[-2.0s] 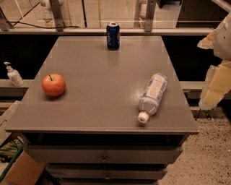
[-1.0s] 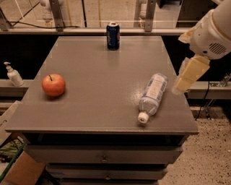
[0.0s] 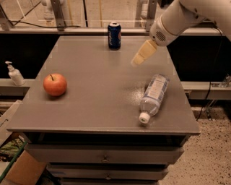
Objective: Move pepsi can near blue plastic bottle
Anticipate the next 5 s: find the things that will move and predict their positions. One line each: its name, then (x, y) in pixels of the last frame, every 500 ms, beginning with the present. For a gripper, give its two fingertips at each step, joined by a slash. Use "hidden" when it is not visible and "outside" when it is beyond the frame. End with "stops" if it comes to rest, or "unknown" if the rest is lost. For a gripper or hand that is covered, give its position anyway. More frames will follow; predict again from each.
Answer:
robot gripper with yellow fingers: (134, 64)/(152, 29) (126, 59)/(146, 28) (125, 58)/(145, 28) (123, 54)/(141, 27) (119, 48)/(136, 25) (115, 42)/(130, 24) (108, 40)/(123, 23) (102, 40)/(117, 23) (100, 39)/(114, 24) (102, 37)/(111, 28) (108, 36)/(113, 30)

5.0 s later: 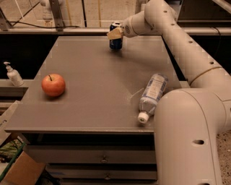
blue pepsi can: (116, 36) (125, 36) (135, 40) (146, 46) (157, 53) (162, 54) (160, 58) (156, 58) stops
robot gripper with yellow fingers: (108, 36)/(113, 30) (116, 35)/(121, 29) (126, 39)/(130, 33) (137, 46)/(140, 39) (148, 53)/(151, 46) (152, 54)/(155, 47) (150, 58)/(153, 51) (147, 58)/(150, 51) (147, 58)/(150, 51) (145, 61)/(150, 49) (141, 66)/(150, 46)

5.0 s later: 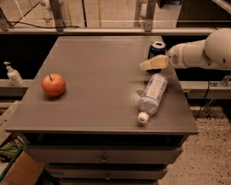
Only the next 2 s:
robot gripper with yellow fingers: (141, 66)/(150, 46) (147, 66)/(157, 46) (169, 69)/(177, 48) (170, 69)/(177, 48) (171, 70)/(178, 47)

